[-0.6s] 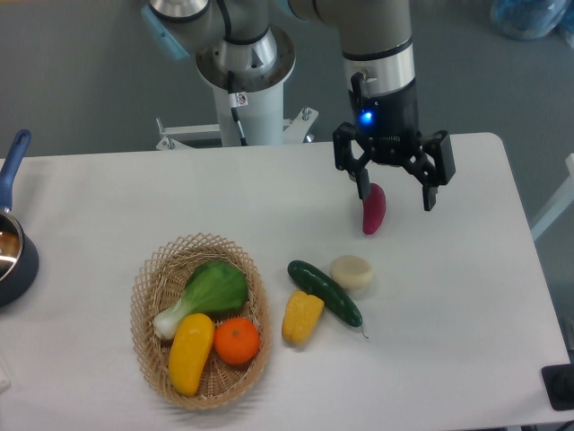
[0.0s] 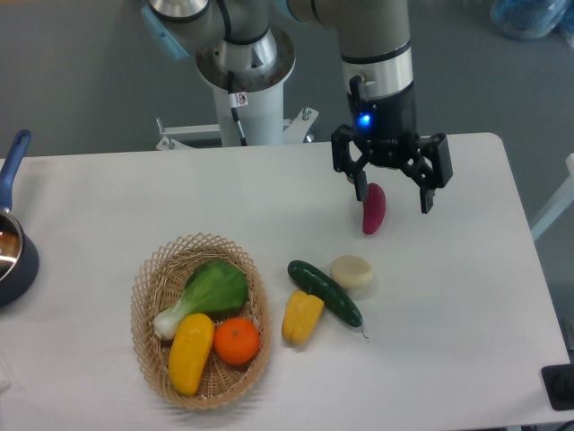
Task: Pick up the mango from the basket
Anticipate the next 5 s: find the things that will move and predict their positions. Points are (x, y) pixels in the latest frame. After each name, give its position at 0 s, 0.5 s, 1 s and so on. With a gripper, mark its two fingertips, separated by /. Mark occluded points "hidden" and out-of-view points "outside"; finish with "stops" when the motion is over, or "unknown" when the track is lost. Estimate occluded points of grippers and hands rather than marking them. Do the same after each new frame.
gripper: (436, 200)/(375, 192) (427, 205)/(364, 203) (372, 241)/(311, 238) (339, 273)/(279, 275) (295, 306)/(238, 302) (282, 333)/(228, 329) (258, 348)/(205, 341) (241, 355)/(190, 343) (235, 363)/(185, 351) (233, 362)/(184, 350) (226, 361)/(196, 353)

